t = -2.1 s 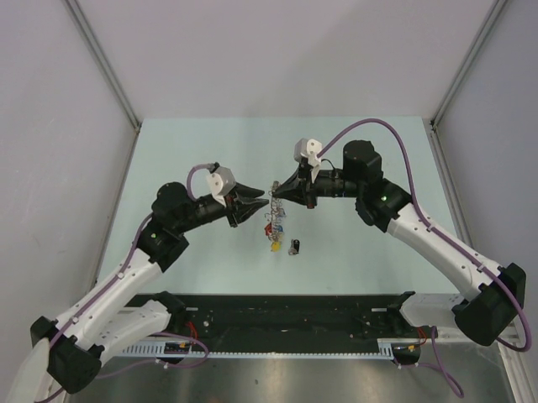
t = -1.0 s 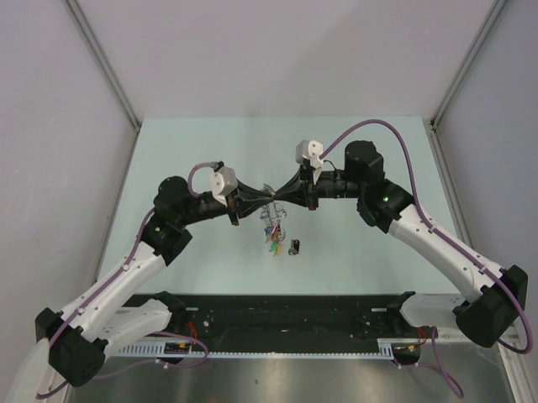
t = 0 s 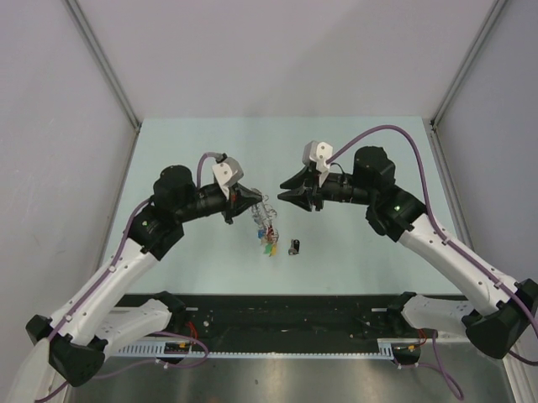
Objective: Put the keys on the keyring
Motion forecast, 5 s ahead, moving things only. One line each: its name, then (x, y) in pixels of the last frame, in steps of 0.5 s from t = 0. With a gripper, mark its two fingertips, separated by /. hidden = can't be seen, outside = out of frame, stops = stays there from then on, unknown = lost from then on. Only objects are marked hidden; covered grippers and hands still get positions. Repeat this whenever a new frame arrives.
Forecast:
metal keyring disc with colored keys: (265, 220) (262, 220) (262, 222) (260, 222) (256, 220) (266, 211) (273, 211) (275, 216) (273, 219) (270, 218) (277, 217)
robot's left gripper: (262, 197)/(262, 197) (258, 198)/(258, 198) (256, 201)/(256, 201) (256, 202)/(256, 202) (256, 202)/(256, 202) (239, 188)/(248, 200) (247, 184)/(256, 195) (253, 184)/(259, 195) (266, 196)/(267, 201) (270, 198)/(270, 201) (271, 195)/(271, 197)
robot's right gripper: (278, 195)/(280, 187) (263, 204)/(264, 197) (258, 201)/(259, 197) (257, 200)/(259, 196) (256, 198)/(256, 198) (264, 191)/(264, 191) (273, 184)/(273, 184) (277, 189)/(277, 189) (274, 192)/(274, 192) stops

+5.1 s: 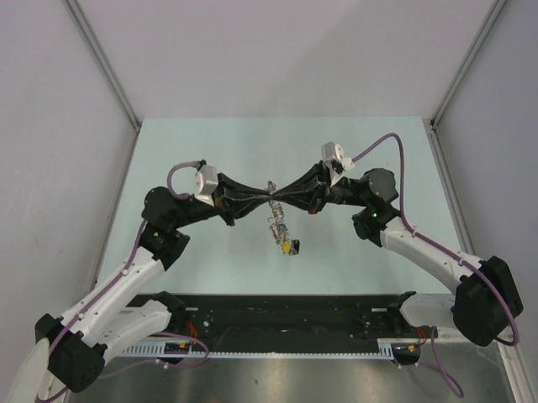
metal keyring disc with colored keys: (278, 217) (270, 222) (275, 217) (275, 219) (267, 224) (266, 229) (257, 243) (242, 251) (242, 250) (248, 250) (257, 249)
robot's left gripper: (270, 194)/(271, 196) (268, 193)/(270, 197) (269, 196)/(269, 198) (269, 199)/(269, 199) (266, 201)/(266, 201) (266, 202)/(266, 202) (265, 198)/(265, 198) (216, 199)/(238, 205) (203, 242)/(227, 237) (228, 251)/(243, 246) (225, 241)/(246, 238)
robot's right gripper: (272, 194)/(272, 194) (272, 195)/(272, 195) (272, 196)/(272, 196) (272, 197)/(272, 195) (278, 192)/(280, 184) (268, 203)/(270, 197) (261, 208)/(262, 205) (267, 227)/(273, 218) (258, 262)/(264, 256) (279, 247)/(286, 242) (283, 230)/(291, 223)

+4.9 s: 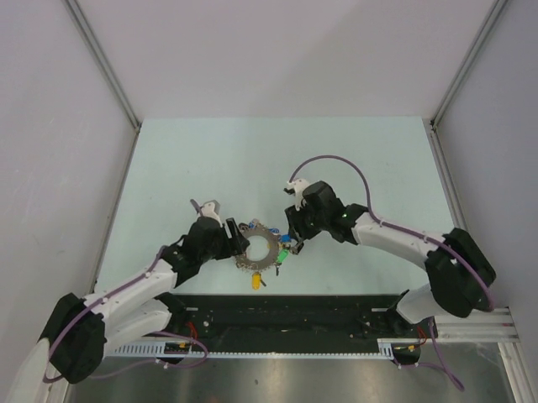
metal keyring disc with colored keys: (258, 249) (255, 249) (255, 249) (254, 249) (259, 246) (266, 242) (268, 239) (265, 236) (262, 233) (268, 231) (272, 234)
robot's left gripper: (230, 246)/(248, 242) (201, 215)/(227, 215) (184, 211)/(213, 213) (181, 210)/(210, 212) (177, 211)/(206, 212) (173, 211)/(203, 211) (192, 215)/(220, 219) (220, 219)/(242, 229) (234, 205)/(252, 220) (247, 206)/(256, 221) (262, 208)/(266, 222)
robot's right gripper: (290, 235)/(297, 229) (260, 245)/(265, 238) (250, 264)/(252, 258) (254, 265)/(256, 260) (254, 262)/(254, 262) (265, 256)/(265, 256) (271, 247)/(271, 247) (265, 225)/(265, 225) (264, 216)/(264, 216) (269, 213)/(269, 213) (272, 217)/(272, 217)

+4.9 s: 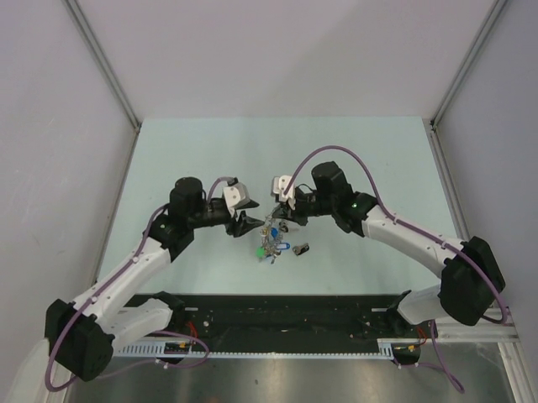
metal keyring disc with colored keys: (272, 234) (272, 236) (272, 237) (272, 237) (269, 240) (269, 240) (269, 239) (269, 239) (265, 232) (260, 221) (267, 228)
robot's left gripper: (259, 206)/(264, 222) (265, 217)/(266, 221) (267, 224)/(268, 225) (268, 226)/(268, 226) (264, 229)/(264, 229) (264, 226)/(264, 226) (265, 226)/(265, 226) (264, 227)/(264, 227) (254, 217)/(258, 222) (232, 209)/(244, 219) (225, 209)/(240, 219)
robot's right gripper: (272, 216)/(272, 216) (271, 222)/(271, 222) (270, 223)/(270, 223) (269, 224)/(270, 223) (278, 220)/(282, 211) (272, 227)/(275, 220) (267, 223)/(270, 217) (265, 224)/(265, 223) (261, 213)/(261, 213) (258, 205)/(258, 205) (267, 222)/(267, 222)

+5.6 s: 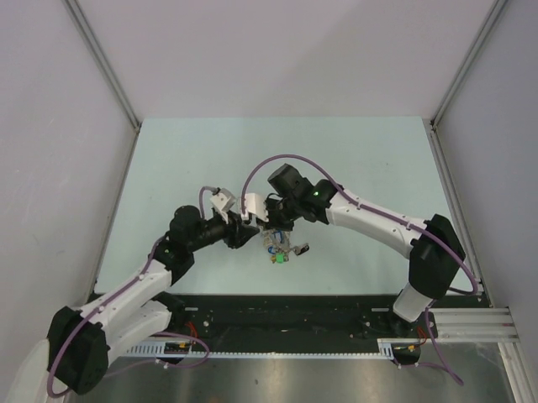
robot's left gripper: (251, 221)/(258, 228) (261, 224)/(265, 232) (259, 222)/(264, 235) (265, 231)/(266, 235) (269, 230)/(269, 232) (269, 230)/(269, 230) (265, 230)/(265, 230) stops
robot's right gripper: (268, 227)/(268, 227) (272, 231)/(272, 231) (271, 228)/(271, 228) (271, 229)/(271, 229) (271, 229)/(271, 229) (272, 230)/(272, 224) (287, 231)/(290, 222) (274, 226)/(279, 219) (269, 228)/(274, 221) (268, 232)/(272, 225) (268, 226)/(272, 219)

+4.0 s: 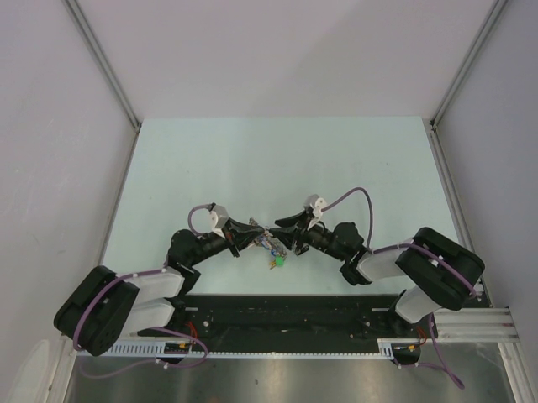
metal keyring disc with colored keys: (268, 240) (268, 240) (268, 241) (267, 241) (267, 241) (267, 241) (266, 241) (266, 241) (266, 241) (263, 233) (261, 224)
robot's left gripper: (264, 228)/(264, 228) (264, 229)/(264, 229) (264, 228)/(264, 228) (263, 228)/(263, 228) (264, 228)/(264, 228) (263, 228)/(263, 228) (263, 229)/(263, 229) (263, 230)/(263, 230) (263, 230)/(263, 230) (249, 217)/(259, 227) (236, 216)/(251, 225)
robot's right gripper: (269, 228)/(274, 221) (268, 232)/(272, 225) (268, 226)/(272, 219) (267, 229)/(272, 223) (267, 230)/(271, 224) (267, 230)/(271, 225) (266, 229)/(270, 223) (263, 228)/(267, 223) (263, 226)/(263, 226) (261, 212)/(261, 212) (260, 206)/(260, 206)

